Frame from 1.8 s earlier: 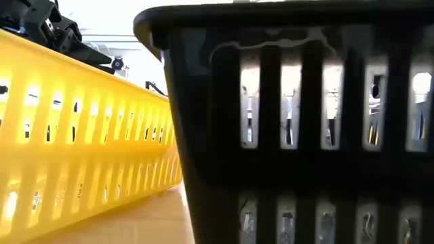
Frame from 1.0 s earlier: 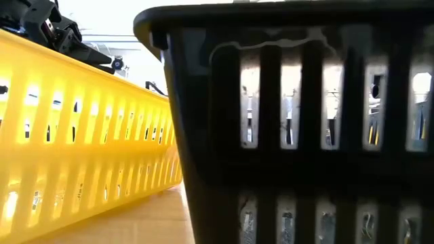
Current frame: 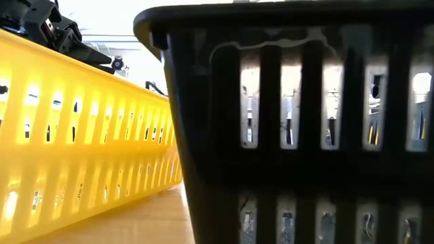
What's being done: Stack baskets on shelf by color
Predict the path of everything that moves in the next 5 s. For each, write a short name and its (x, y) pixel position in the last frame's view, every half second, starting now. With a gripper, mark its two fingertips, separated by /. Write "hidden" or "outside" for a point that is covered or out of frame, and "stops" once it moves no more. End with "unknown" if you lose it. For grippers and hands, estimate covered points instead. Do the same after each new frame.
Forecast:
left gripper: (111, 60)/(115, 71) (112, 60)/(115, 71) (114, 49)/(117, 64) (114, 31)/(101, 62) (115, 16)/(89, 58) (119, 16)/(94, 48) (123, 15)/(100, 38) (121, 32)/(101, 51) (104, 78)/(79, 88) (90, 107)/(67, 109) (81, 115)/(71, 117)

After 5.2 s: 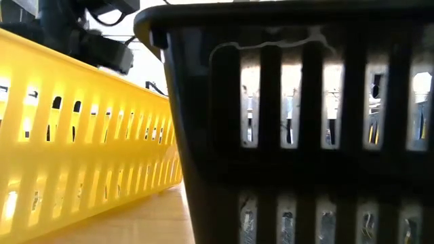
black slotted basket: hidden (138, 73) hidden hidden (184, 81) (186, 87) stops
left gripper: (79, 108)/(73, 110) (125, 68)/(121, 70) (184, 58)/(180, 59) (186, 62)/(182, 63) (176, 71)/(172, 73) (170, 80)/(166, 81) (172, 81)/(167, 81) (193, 70)/(171, 75) (205, 54)/(182, 58) (212, 42)/(189, 46) outside

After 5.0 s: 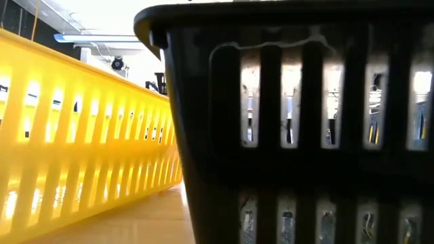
left gripper: outside (200, 37)/(178, 41) (180, 24)/(159, 28) (143, 6)/(119, 3) outside outside outside outside outside outside outside

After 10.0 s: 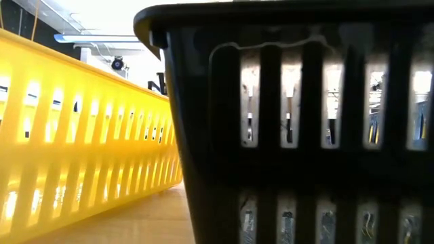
yellow slotted basket: hidden hidden hidden hidden hidden hidden hidden hidden (167, 15) (163, 34) (153, 46)
right gripper: outside outside outside outside outside outside outside outside (140, 22)/(145, 20) (140, 35)/(144, 34) (133, 47)/(138, 45)

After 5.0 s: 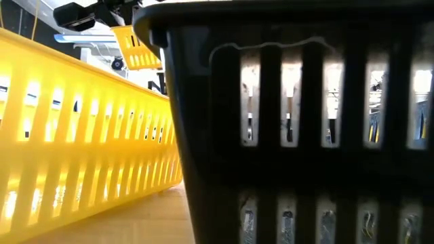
yellow slotted basket: (153, 46) (149, 59) (174, 55) (191, 54) hidden hidden (220, 51) (215, 36) (212, 28) hidden hidden
right gripper: (133, 47)/(138, 45) (133, 59)/(138, 58) (157, 57)/(161, 55) (170, 56)/(175, 54) (175, 56)/(180, 55) (174, 56)/(178, 54) (178, 42)/(182, 41) (174, 32)/(179, 31) (172, 28)/(177, 27) (169, 32)/(183, 22) (167, 34)/(186, 19)

